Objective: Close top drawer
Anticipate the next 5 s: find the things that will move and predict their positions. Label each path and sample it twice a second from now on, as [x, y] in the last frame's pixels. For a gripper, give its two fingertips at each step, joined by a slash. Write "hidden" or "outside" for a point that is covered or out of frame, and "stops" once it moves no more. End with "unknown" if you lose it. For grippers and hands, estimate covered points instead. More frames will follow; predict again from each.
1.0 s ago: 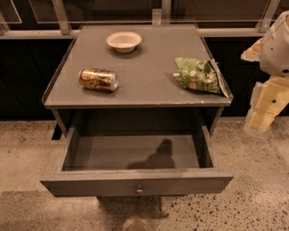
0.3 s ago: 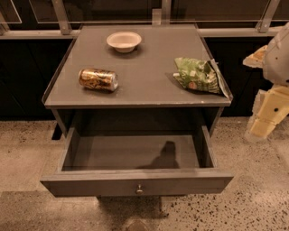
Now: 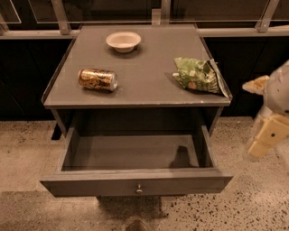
gray wooden drawer with knob: [137, 153] [138, 153] [138, 153] [138, 153] [138, 153] [138, 153] [138, 153] [138, 152] [138, 148] [138, 145] [138, 142]
robot gripper with yellow fingers: [243, 87]/[252, 157] [234, 117]/[237, 170] [228, 129]/[228, 157] [226, 139]/[227, 146] [224, 143]/[225, 148] [212, 167]/[213, 172] [203, 181]/[204, 185] [197, 188]/[198, 192] [191, 184]/[193, 188] [191, 181]/[192, 186] [190, 176]/[191, 180]

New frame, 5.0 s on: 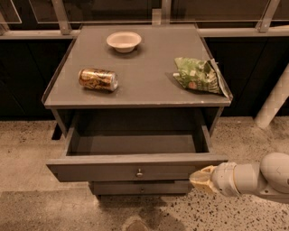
gray wooden drawer with knob: [138, 142] [138, 136] [138, 134] [138, 132] [137, 130] [138, 128] [138, 127] [138, 125] [138, 123] stops
robot gripper with yellow fingers: [190, 176]/[191, 180] [188, 172]/[189, 175] [186, 166]/[187, 169] [183, 159]/[184, 162] [182, 154]/[182, 157] [183, 153]/[183, 156] [183, 151]/[184, 154] [183, 148]/[184, 151] [183, 144]/[184, 147] [184, 142]/[184, 145] [184, 141]/[185, 143]

